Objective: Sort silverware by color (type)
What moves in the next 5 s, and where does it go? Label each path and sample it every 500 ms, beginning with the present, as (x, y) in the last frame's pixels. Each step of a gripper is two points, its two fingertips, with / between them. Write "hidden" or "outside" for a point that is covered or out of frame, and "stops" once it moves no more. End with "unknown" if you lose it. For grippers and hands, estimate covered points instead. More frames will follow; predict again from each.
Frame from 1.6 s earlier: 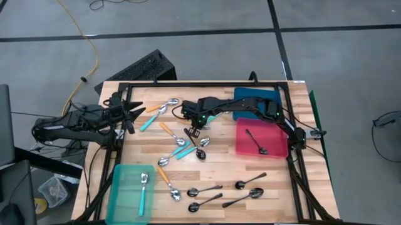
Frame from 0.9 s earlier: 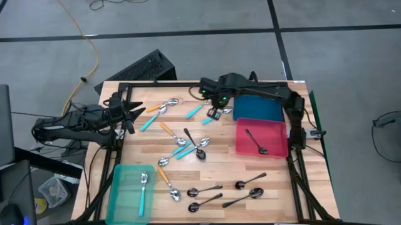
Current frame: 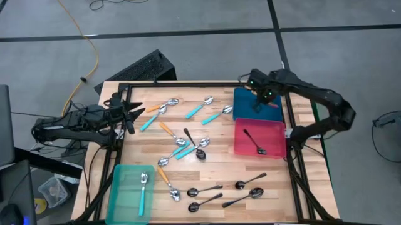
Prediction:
orange-handled spoon: (261, 97) (256, 106) (254, 108) (254, 109) (253, 110) (255, 108) (256, 106) stops
robot's right gripper: (262, 100)/(262, 100) (256, 109)/(256, 109) (254, 115)/(255, 115) (257, 116)/(257, 115) (257, 115)/(258, 114) (255, 115)/(259, 111) (241, 98)/(245, 94) (197, 112)/(200, 106) (172, 129)/(176, 122) (167, 135)/(170, 129) (168, 136)/(171, 130)

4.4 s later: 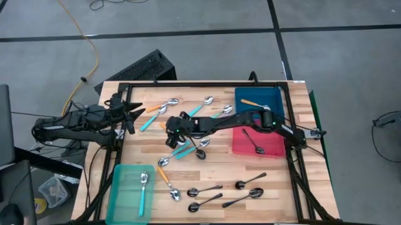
orange-handled spoon: (174, 134) (174, 134) (173, 135) (174, 136) (175, 137) (198, 113) (212, 99) hidden hidden (256, 106) (255, 106)
robot's right gripper: (166, 133)/(169, 127) (168, 136)/(171, 130) (169, 138)/(172, 132) (173, 137)/(174, 135) (171, 136)/(172, 134) (181, 116)/(182, 114) (220, 91)/(221, 89) (251, 85)/(253, 83) (255, 98)/(256, 96) (253, 106)/(254, 104) (251, 106)/(253, 105)

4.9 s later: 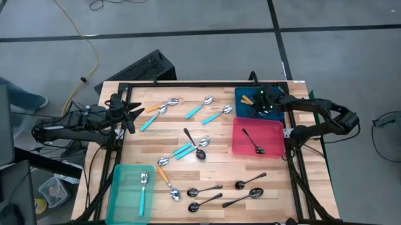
robot's left gripper: (141, 104)/(144, 108) (141, 104)/(144, 108) (141, 104)/(144, 108) (139, 101)/(143, 104) (151, 97)/(155, 100) (163, 91)/(167, 96) (165, 97)/(169, 103) (161, 96)/(165, 103) (166, 98)/(170, 105) (169, 99)/(173, 105) (168, 101)/(173, 106)
robot's right gripper: (252, 106)/(253, 105) (251, 106)/(254, 104) (250, 104)/(254, 101) (240, 94)/(244, 91) (229, 99)/(233, 95) (227, 105)/(230, 101) (226, 108)/(229, 103) (226, 107)/(229, 103) (226, 109)/(229, 104) (226, 112)/(228, 107) (226, 112)/(228, 107)

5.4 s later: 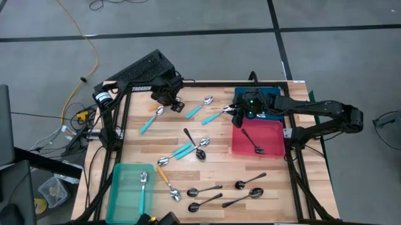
orange-handled spoon: (165, 104) (164, 104) (164, 104) (164, 104) (164, 104) (164, 104) (165, 106) (172, 114) (173, 113) (173, 113) (176, 112)
turquoise-handled spoon: (152, 119) (152, 119) (152, 119) (152, 119) (152, 119) (152, 119) (152, 121) (157, 127) stops
robot's left gripper: (167, 105)/(173, 109) (167, 104)/(174, 108) (168, 99)/(175, 102) (165, 102)/(171, 105) (171, 108)/(177, 112) (157, 85)/(162, 91) (158, 97)/(163, 104) (174, 103)/(178, 110) (181, 104)/(184, 111) (172, 110)/(176, 117) (173, 113)/(174, 114)

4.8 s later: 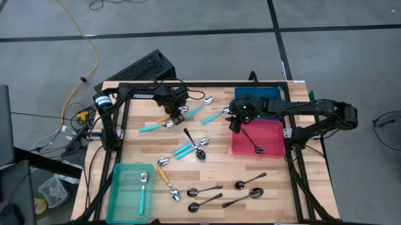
orange-handled spoon: (174, 114) (179, 109) (187, 100) (187, 101) stops
robot's left gripper: (172, 113)/(174, 116) (180, 107)/(180, 108) (187, 100)/(188, 101) (184, 98)/(184, 99) (187, 99)/(187, 100) (187, 104)/(188, 104) (187, 104)/(188, 105) (189, 105)/(189, 106) stops
robot's right gripper: (225, 120)/(227, 114) (221, 119)/(223, 114) (209, 114)/(211, 108) (208, 106)/(211, 99) (198, 103)/(202, 95) (189, 104)/(194, 95) (191, 103)/(196, 94) (191, 100)/(196, 92) (191, 100)/(196, 92) (192, 100)/(196, 93) (193, 99)/(193, 98)

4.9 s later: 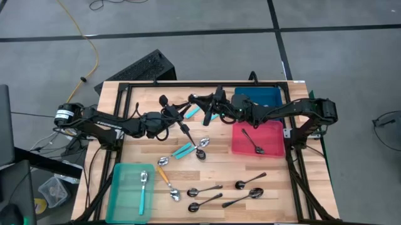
orange-handled spoon: (188, 104) (190, 103) (203, 99) (231, 96) hidden hidden hidden hidden (255, 109) stops
robot's left gripper: (190, 105)/(190, 105) (189, 104)/(192, 108) (182, 104)/(187, 111) (183, 108)/(188, 114) (183, 107)/(188, 113) (182, 109)/(187, 115) (182, 109)/(187, 115) (184, 114)/(187, 121) (181, 153)/(177, 161) (177, 173)/(171, 181) (179, 177)/(170, 185)
robot's right gripper: (193, 98)/(194, 96) (192, 100)/(192, 100) (201, 97)/(201, 96) (229, 94)/(229, 93) (243, 101)/(243, 100) (249, 99)/(249, 99) (246, 102)/(247, 102) (240, 103)/(242, 101) (234, 101)/(237, 96) (231, 108)/(235, 101) (229, 112)/(233, 105)

